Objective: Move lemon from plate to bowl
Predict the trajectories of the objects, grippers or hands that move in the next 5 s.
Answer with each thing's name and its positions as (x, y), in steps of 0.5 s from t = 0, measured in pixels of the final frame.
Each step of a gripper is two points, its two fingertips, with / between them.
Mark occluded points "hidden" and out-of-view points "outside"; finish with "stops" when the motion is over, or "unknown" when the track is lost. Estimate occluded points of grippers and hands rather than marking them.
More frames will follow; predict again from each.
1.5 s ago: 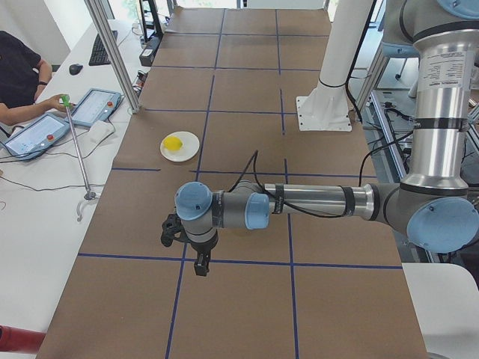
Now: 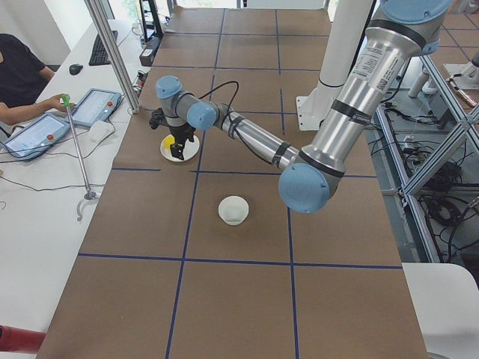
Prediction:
yellow lemon: (173, 143) (173, 143) (173, 143) (172, 142) (171, 141) (175, 142) (184, 144) (202, 169) (219, 194) (231, 209) (233, 209)
robot gripper: (177, 159)/(179, 151) (172, 154)/(173, 147) (166, 149)/(168, 142) (164, 147)/(166, 140) (165, 148)/(168, 141) (172, 151)/(174, 143) (182, 154)/(183, 146) (201, 179)/(203, 169) (219, 205)/(220, 195) (232, 220)/(232, 210) (234, 219)/(235, 209)

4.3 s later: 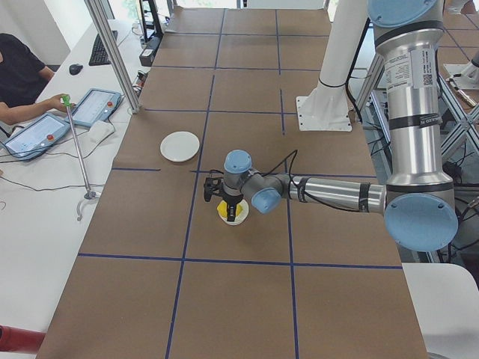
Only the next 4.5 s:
reacher tool with green handle: (79, 156) (79, 156) (79, 156) (79, 156) (79, 156) (78, 156) (77, 156) (74, 156) (70, 157) (66, 158)
robot gripper: (231, 221)/(231, 210) (233, 219)/(234, 209) (235, 218)/(236, 208) (223, 216)/(225, 206) (211, 214)/(214, 204) (208, 241)/(211, 232) (207, 275)/(209, 265) (205, 286)/(207, 275) (202, 281)/(204, 271) (199, 277)/(201, 267)

